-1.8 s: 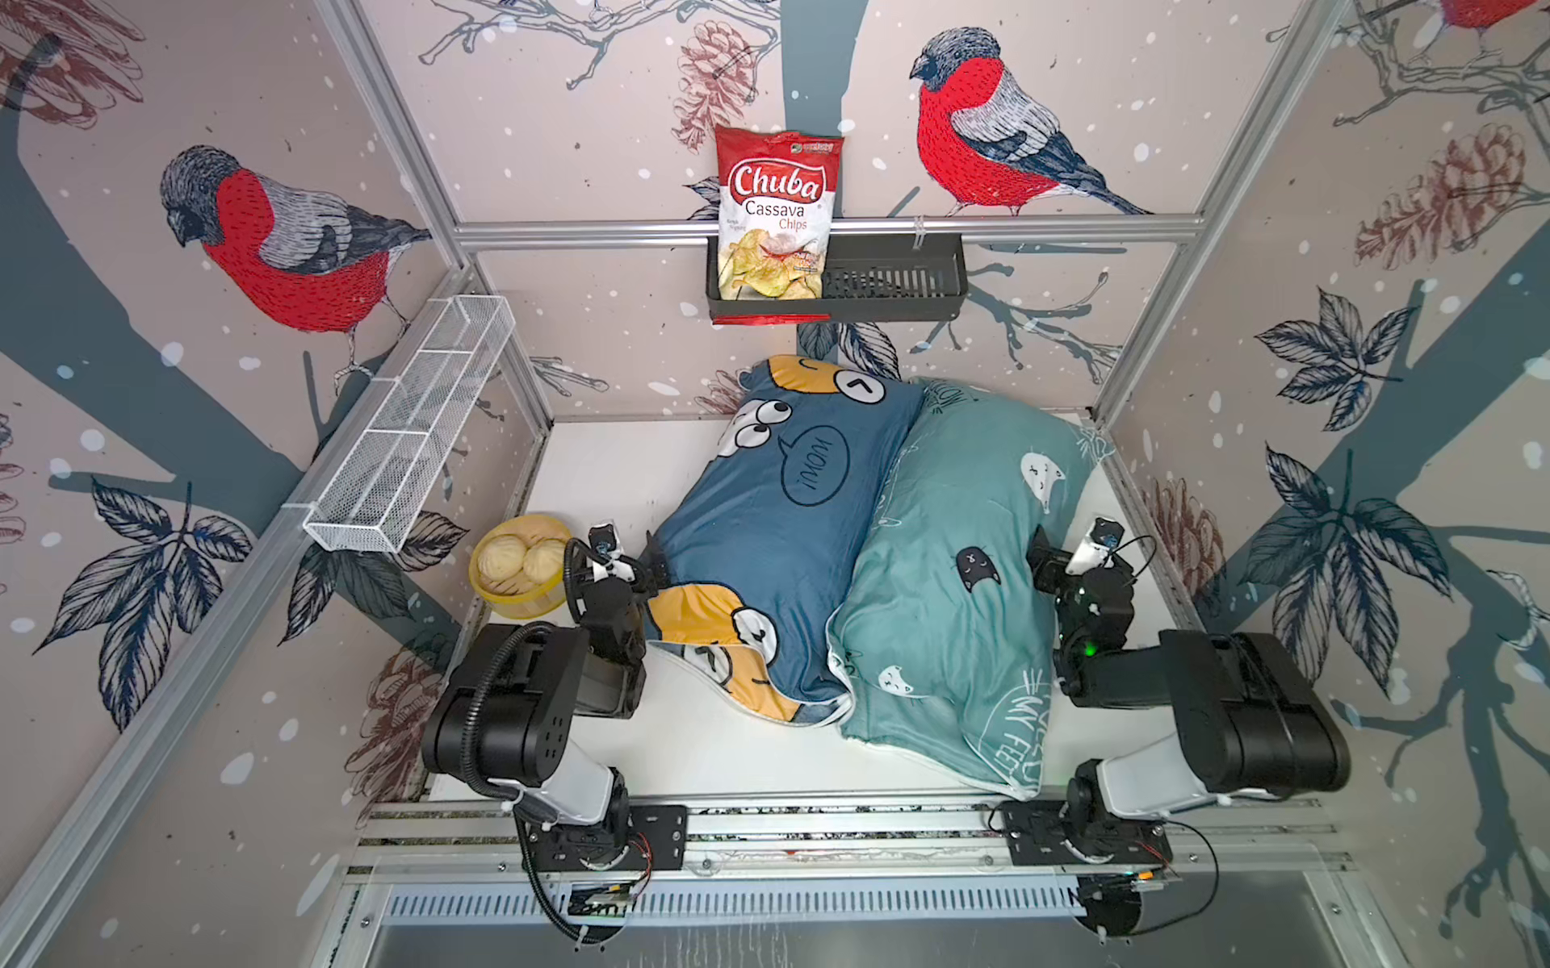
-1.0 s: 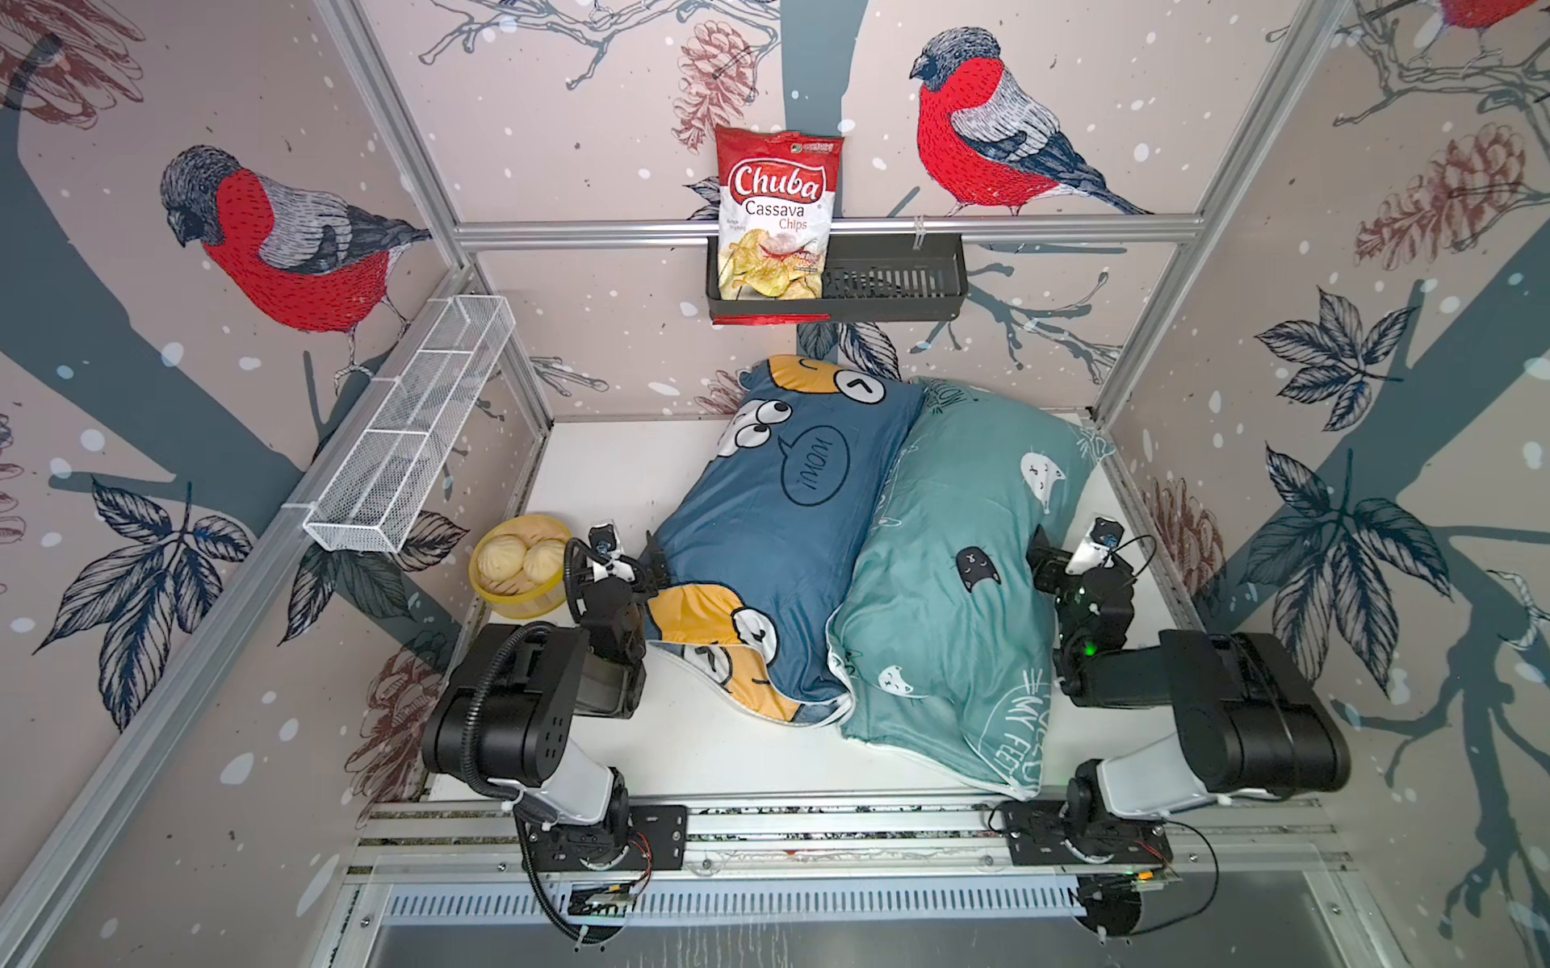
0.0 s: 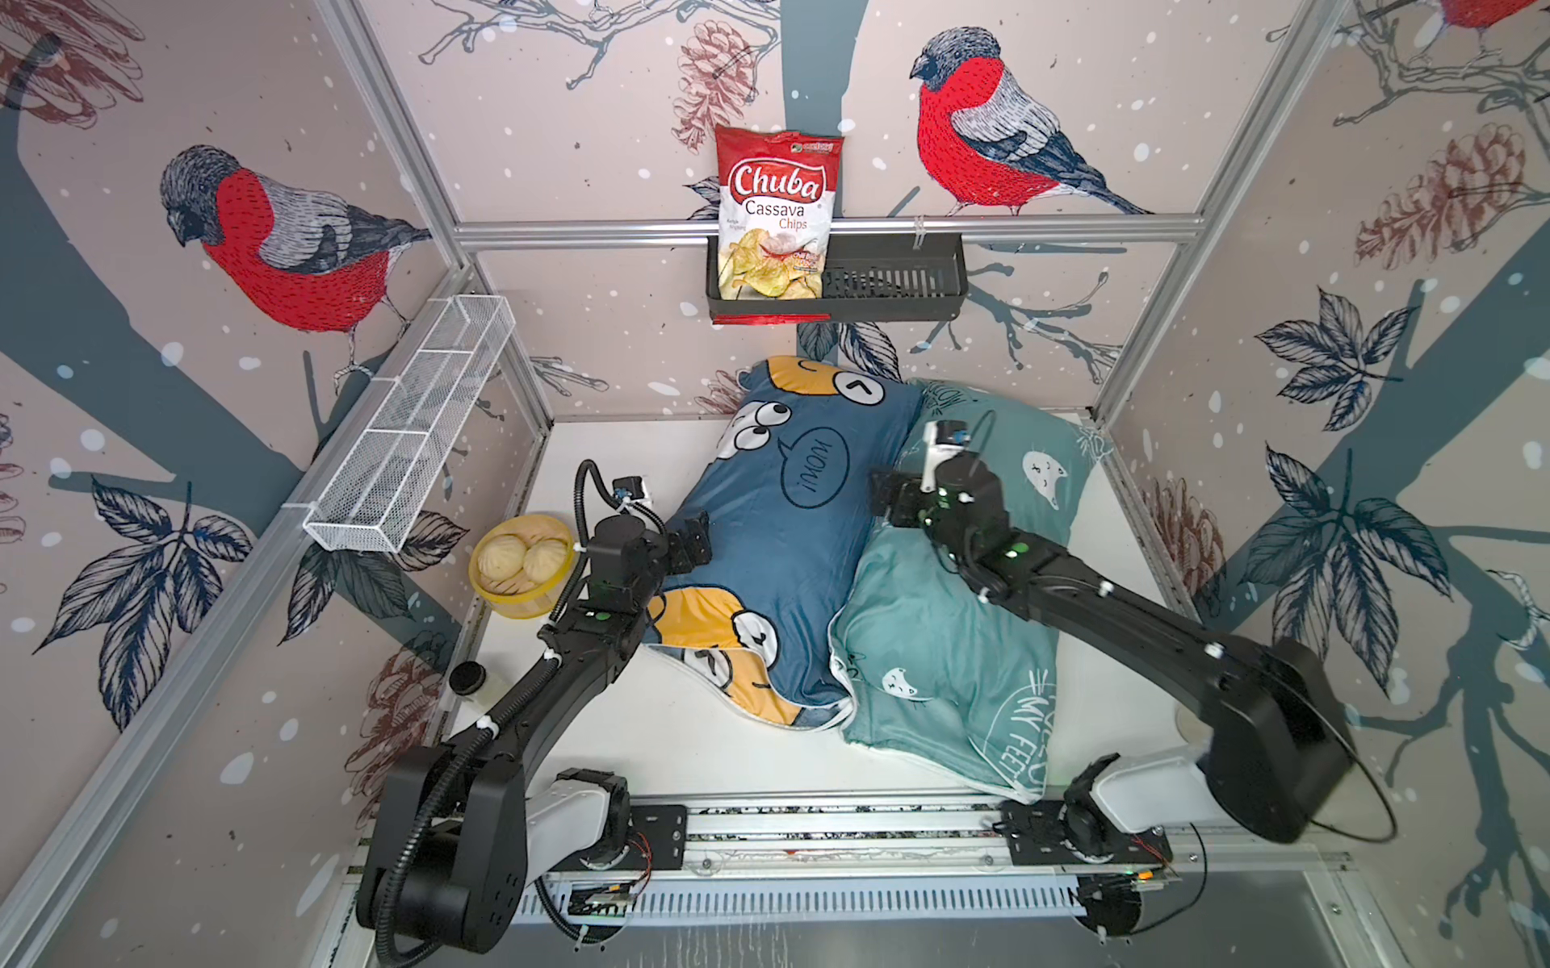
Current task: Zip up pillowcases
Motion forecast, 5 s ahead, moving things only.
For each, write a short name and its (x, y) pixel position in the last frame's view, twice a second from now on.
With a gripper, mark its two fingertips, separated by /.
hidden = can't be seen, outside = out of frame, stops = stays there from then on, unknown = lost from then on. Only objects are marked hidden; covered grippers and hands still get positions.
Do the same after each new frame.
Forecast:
blue cartoon pillow: (782, 540) (791, 543) (811, 546) (837, 537) (848, 530) stops
teal cat-print pillow: (964, 578) (1005, 578) (1049, 576) stops
robot's left gripper: (650, 524)/(705, 515) (673, 546)/(726, 541) (708, 559)/(758, 559) (765, 554)/(808, 554) (765, 543)/(816, 546) (747, 640)/(768, 637) (770, 637)/(789, 629) (785, 624)/(794, 620) (788, 606)/(789, 606) (781, 607)/(782, 606) (776, 616)/(777, 616)
robot's right gripper: (874, 470)/(925, 474) (843, 518)/(880, 524) (911, 522)/(950, 530) (832, 597)/(862, 588) (861, 551)/(884, 553) (870, 532)/(892, 536) (870, 534)/(893, 538) (870, 536)/(893, 541) (880, 544)/(914, 551) (824, 614)/(841, 610) (785, 630)/(791, 628)

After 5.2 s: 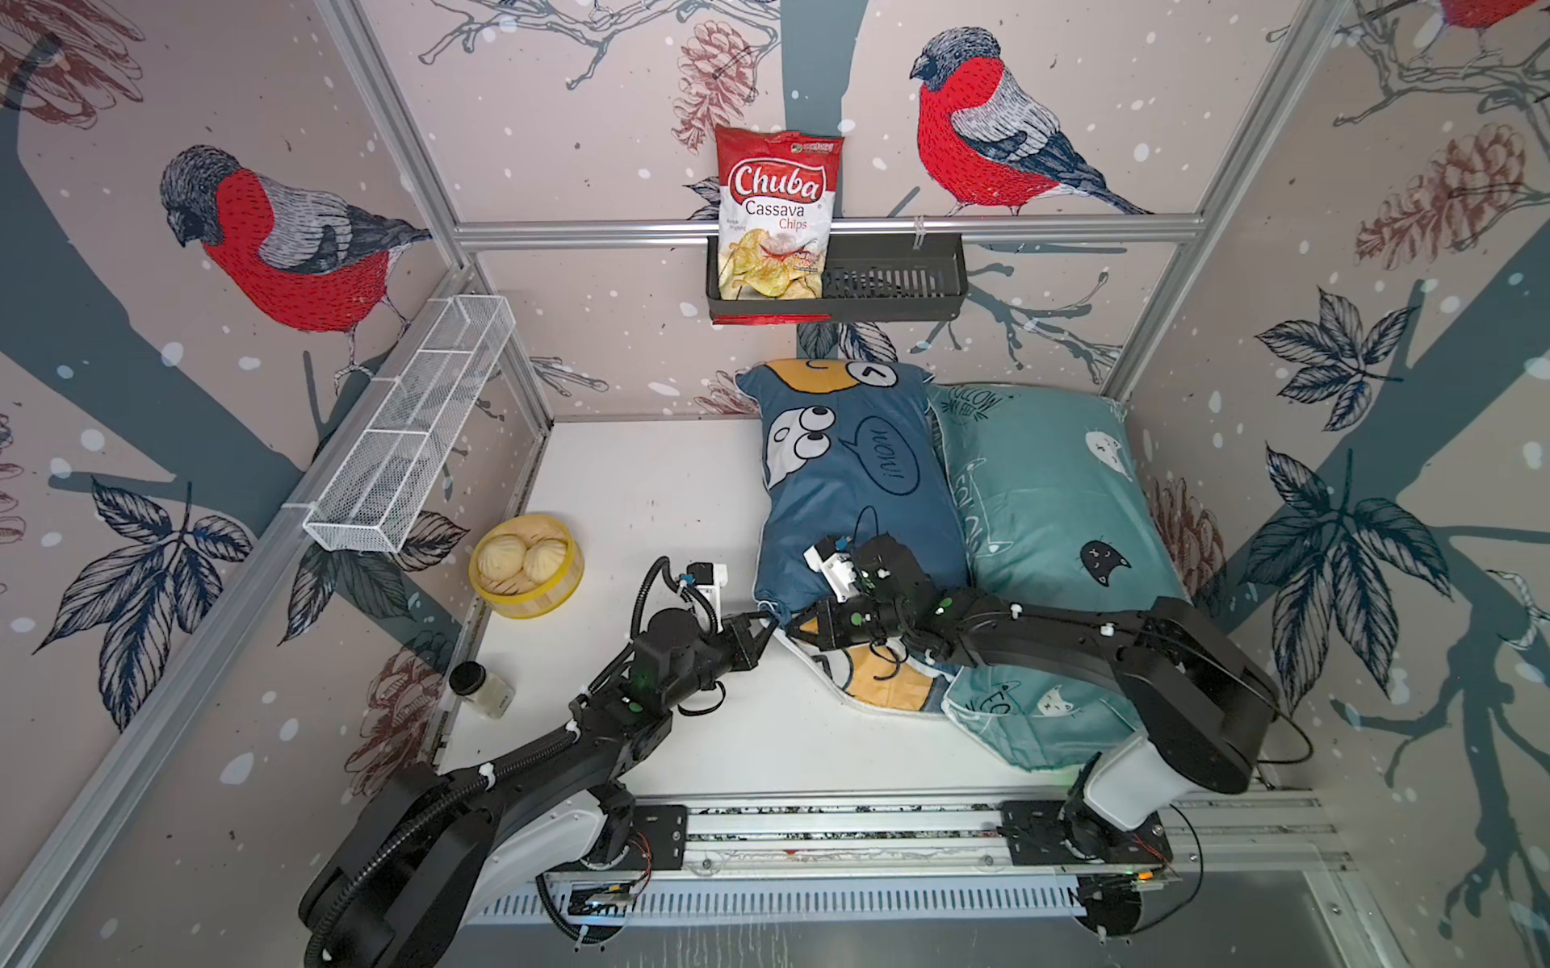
robot's right gripper: (787, 630)/(790, 629) (778, 624)/(780, 624) (809, 615)/(819, 615) (797, 638)/(799, 638) (786, 632)/(788, 632) (817, 623)/(823, 623) (807, 642)/(814, 643) (796, 645)/(803, 646) stops

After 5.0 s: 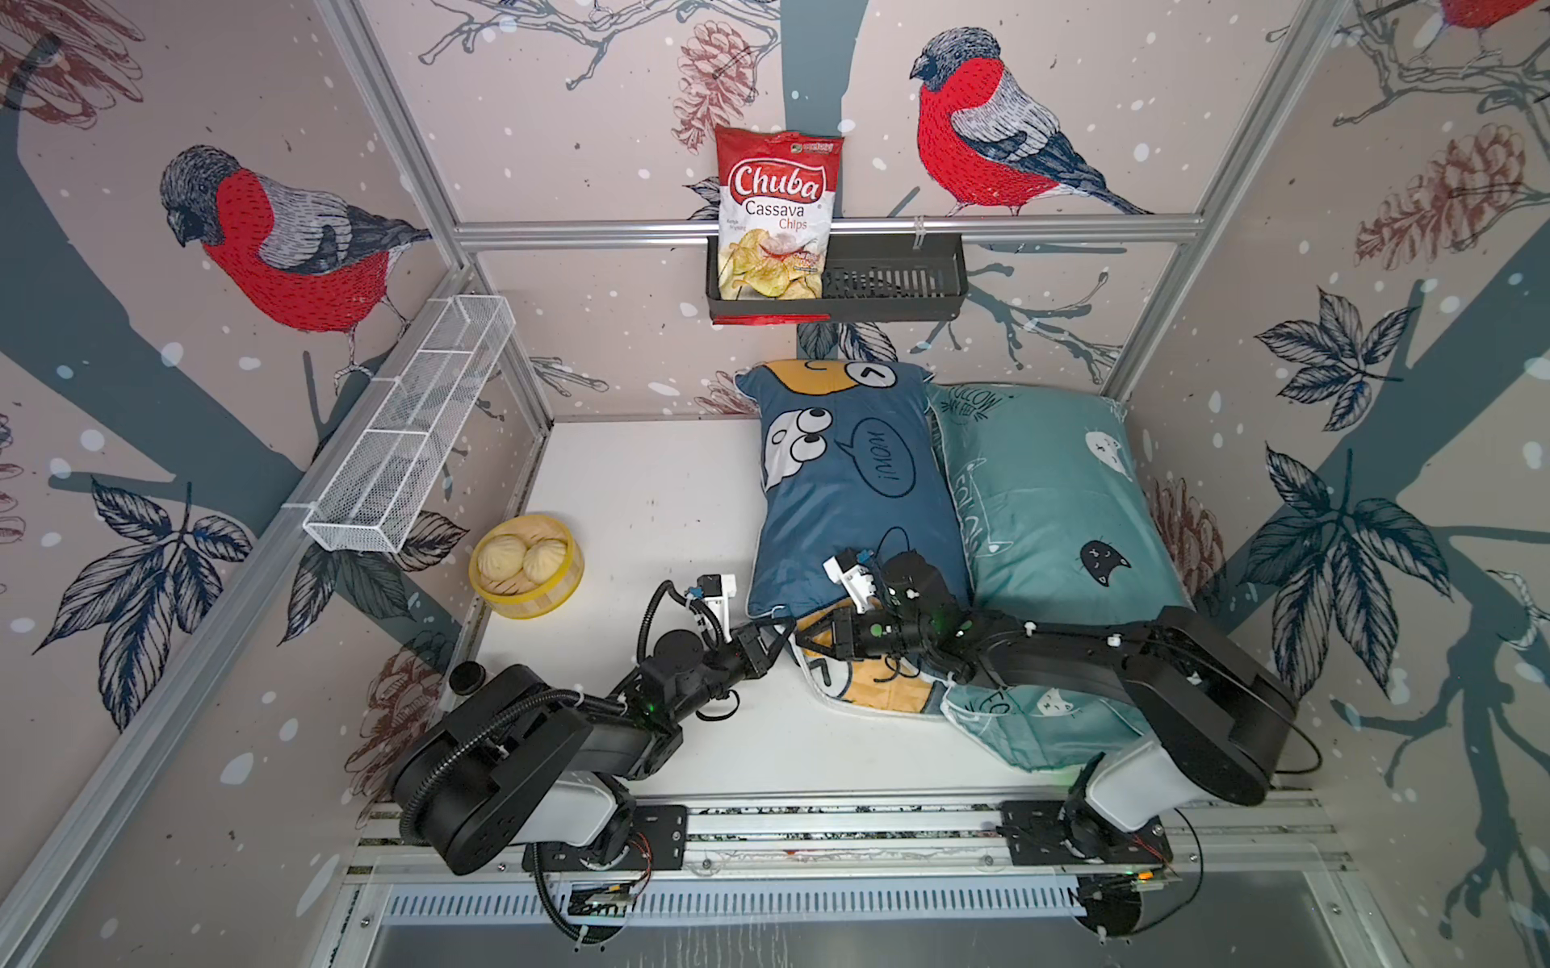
blue cartoon pillow: (857, 532) (857, 532) (857, 531) (855, 530) (847, 530) (839, 530) (830, 530) (824, 528) (818, 534) stops
robot's left gripper: (793, 622)/(794, 621) (793, 621)/(794, 621) (779, 614)/(780, 614) (761, 608)/(762, 608) (738, 592)/(739, 592) (718, 574)/(719, 574) (697, 559)/(698, 559) (687, 550)/(689, 549) (635, 519)/(686, 505) (728, 488)/(773, 485) (760, 500)/(762, 500)
robot's right gripper: (796, 641)/(801, 641) (799, 642)/(799, 642) (790, 641)/(791, 641) (795, 648)/(796, 648) (813, 660)/(814, 660) (838, 677)/(839, 677) (873, 702)/(874, 702) (898, 710)/(899, 711) (896, 644)/(937, 660) (925, 601)/(967, 621) (945, 590)/(985, 612)

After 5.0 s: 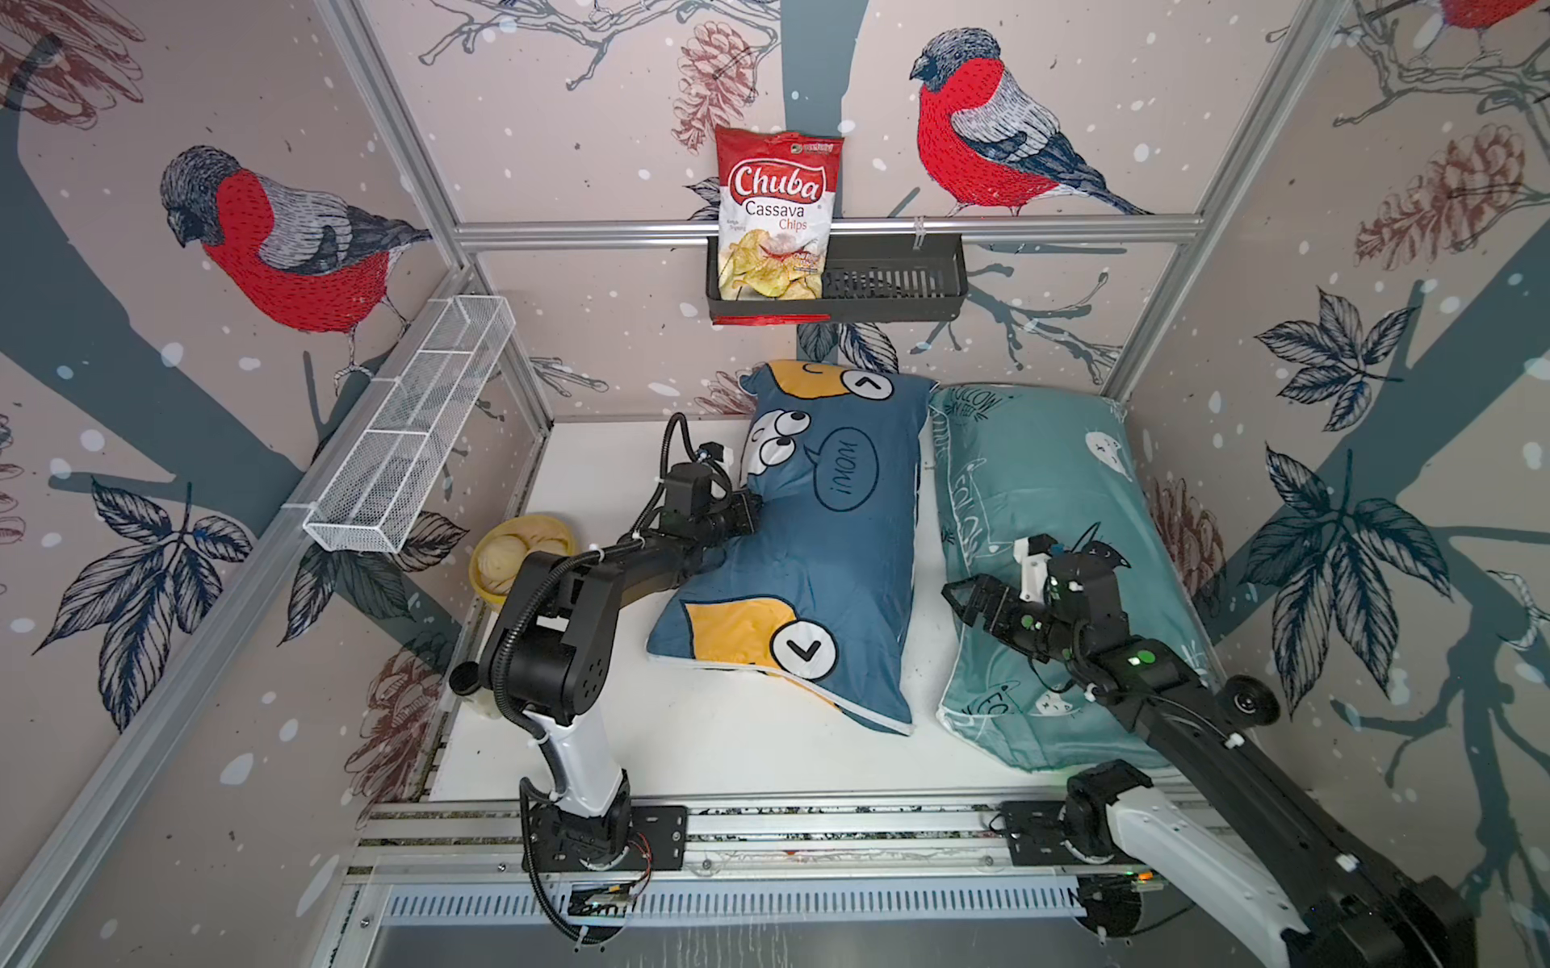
blue cartoon pillow: (811, 542) (773, 552) (715, 557) (697, 557) stops
teal cat-print pillow: (1061, 574) (1061, 574) (1061, 574) (1061, 574) (1061, 574) (1061, 574) (1056, 574) (983, 577) (932, 567) (915, 560) (913, 561)
robot's left gripper: (760, 500)/(762, 500) (710, 501)/(711, 501) (640, 518)/(641, 518) (592, 492)/(646, 464) (799, 495)/(841, 497) (935, 522)/(976, 526) (985, 536)/(994, 536) (906, 512)/(908, 511) (854, 517)/(856, 517) (824, 495)/(856, 489) (880, 527)/(916, 537)
robot's right gripper: (945, 590)/(985, 612) (951, 595)/(980, 612) (956, 584)/(983, 601) (965, 559)/(999, 576) (1014, 534)/(1055, 558) (1028, 548)/(1071, 574) (1028, 554)/(1072, 580) (1054, 540)/(1095, 566) (1015, 577)/(1039, 592) (982, 532)/(999, 541) (1003, 547)/(1041, 573)

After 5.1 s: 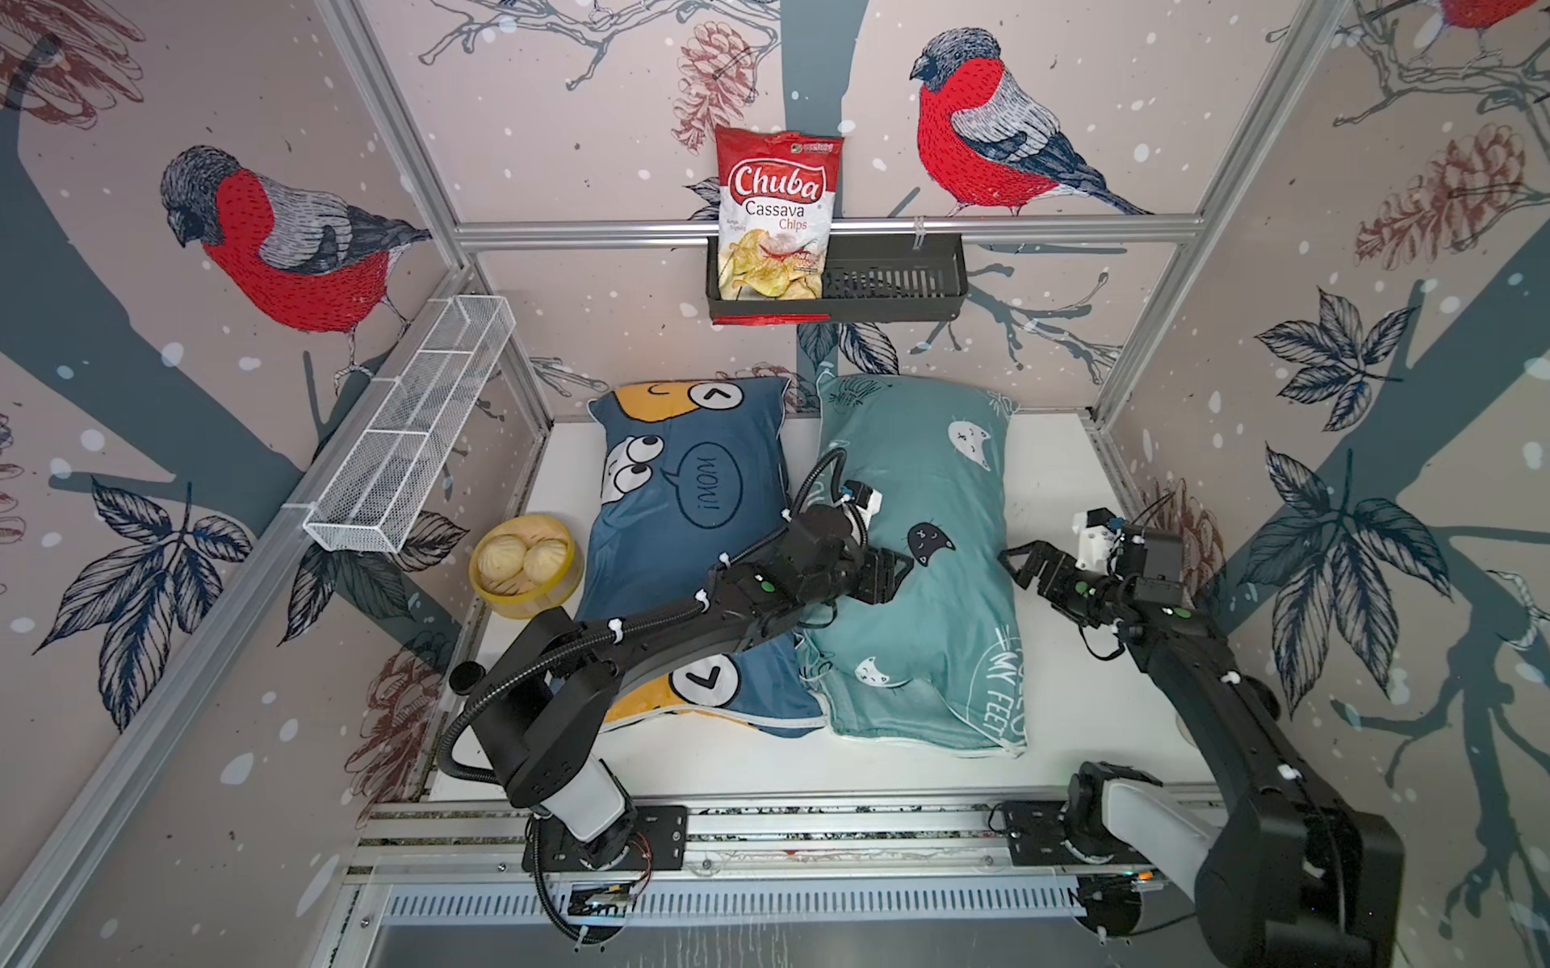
robot's left gripper: (880, 553)/(913, 563) (876, 540)/(904, 541) (871, 526)/(896, 524) (866, 523)/(889, 520) (862, 520)/(884, 517) (859, 521)/(884, 518) (866, 518)/(898, 518) (915, 606)/(927, 609) (951, 641)/(958, 642) (970, 648)/(974, 648) (968, 650)/(977, 651)
robot's right gripper: (1001, 556)/(1039, 582) (977, 583)/(1014, 607) (945, 620)/(979, 638) (947, 663)/(977, 685) (962, 672)/(979, 686) (975, 671)/(978, 672) (989, 655)/(991, 657) (981, 648)/(983, 649) (974, 643)/(975, 644) stops

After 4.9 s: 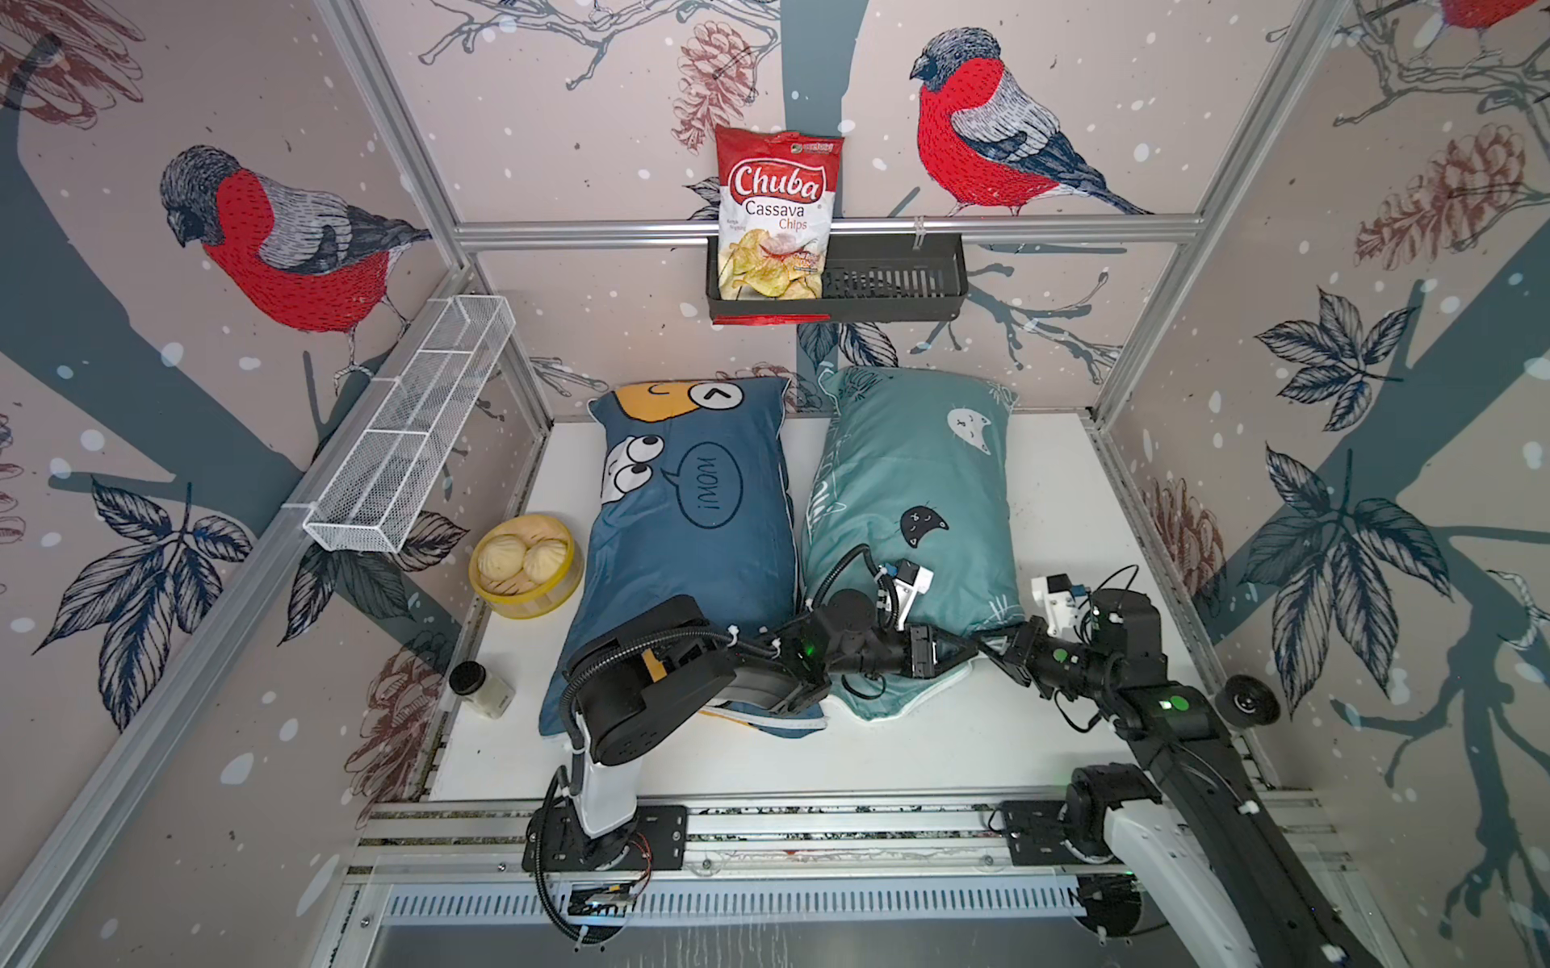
teal cat-print pillow: (913, 537) (913, 537) (913, 537) (913, 537) (915, 537) (920, 537) (924, 537) (929, 535) (935, 532) (940, 530) (947, 528)
robot's left gripper: (968, 649)/(978, 650) (970, 651)/(975, 652) (974, 653)/(975, 653) (978, 654)/(979, 654) (970, 662)/(970, 663) (959, 681)/(959, 681) (947, 688)/(948, 688) (937, 692)/(938, 692) (929, 695)/(929, 695) (922, 696)/(923, 696) (913, 700)/(914, 701)
robot's right gripper: (971, 637)/(972, 638) (970, 637)/(971, 639) (969, 638)/(970, 639) (979, 633)/(980, 634) (993, 628)/(994, 630) (1008, 625)/(1009, 626) (1021, 622)/(1022, 624) (1033, 619)/(1034, 621) (1051, 612)/(1053, 614) (1064, 610)/(1065, 611) (1076, 601)/(1078, 602)

